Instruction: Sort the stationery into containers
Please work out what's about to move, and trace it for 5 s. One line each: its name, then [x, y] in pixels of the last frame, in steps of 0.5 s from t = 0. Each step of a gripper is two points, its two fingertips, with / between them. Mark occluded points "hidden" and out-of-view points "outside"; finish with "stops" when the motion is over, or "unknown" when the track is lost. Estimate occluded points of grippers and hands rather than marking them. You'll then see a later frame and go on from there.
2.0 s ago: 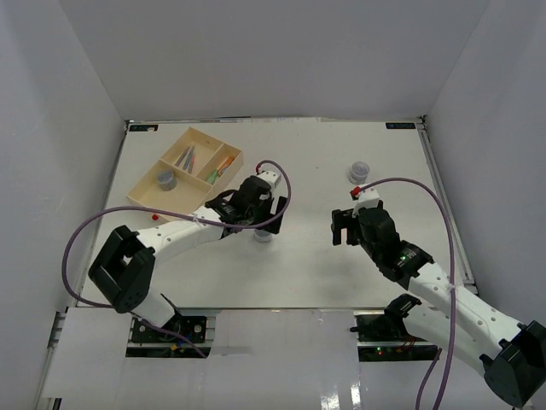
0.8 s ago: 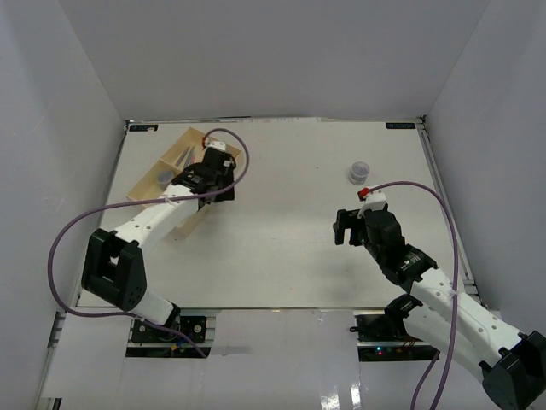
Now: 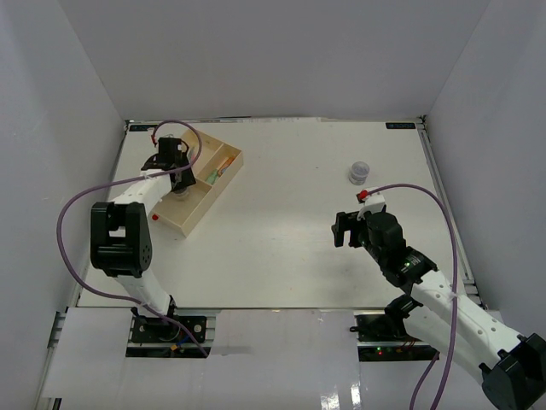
clear jar of paper clips: [359, 173] [359, 173] [359, 173] [359, 173] [359, 173] [356, 173] hidden [263, 227] stops
robot's left gripper: [170, 188]/[187, 182] [167, 184]/[186, 178] [165, 183]/[188, 175] [174, 178]/[200, 171] [197, 195]/[222, 195] [199, 193]/[224, 194] [198, 193]/[223, 194] [196, 193]/[222, 194] [226, 203]/[251, 207] [249, 216]/[273, 224] [252, 221]/[275, 229]
robot's right gripper: [333, 226]/[359, 220] [333, 226]/[360, 220] [333, 224]/[359, 218] [352, 180]/[380, 182] [347, 166]/[372, 168] [348, 168]/[366, 168] [280, 201]/[293, 190] [251, 233]/[264, 214] [280, 216]/[300, 197] [338, 224]/[365, 217] [339, 224]/[366, 218]

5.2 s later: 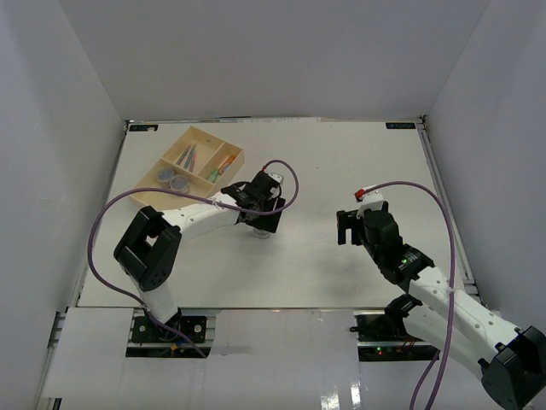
clear jar of paper clips: [263, 227] [247, 219] [201, 193] [189, 189] [195, 190] stops
robot's left gripper: [253, 221]/[273, 228] [244, 217]/[262, 222] [178, 190]/[197, 186] [179, 184]/[197, 180] [185, 187]/[203, 182] [186, 186]/[205, 181] [185, 184]/[209, 177] [151, 164]/[181, 157] [144, 209]/[174, 203] [134, 226]/[165, 220] [134, 226]/[164, 219]
robot's right gripper: [339, 224]/[366, 218] [338, 223]/[366, 217] [336, 224]/[363, 218] [336, 224]/[363, 217] [336, 224]/[363, 217] [337, 225]/[363, 218] [338, 223]/[365, 216] [364, 193]/[396, 190] [381, 208]/[414, 205] [379, 214]/[411, 211] [379, 214]/[411, 212]

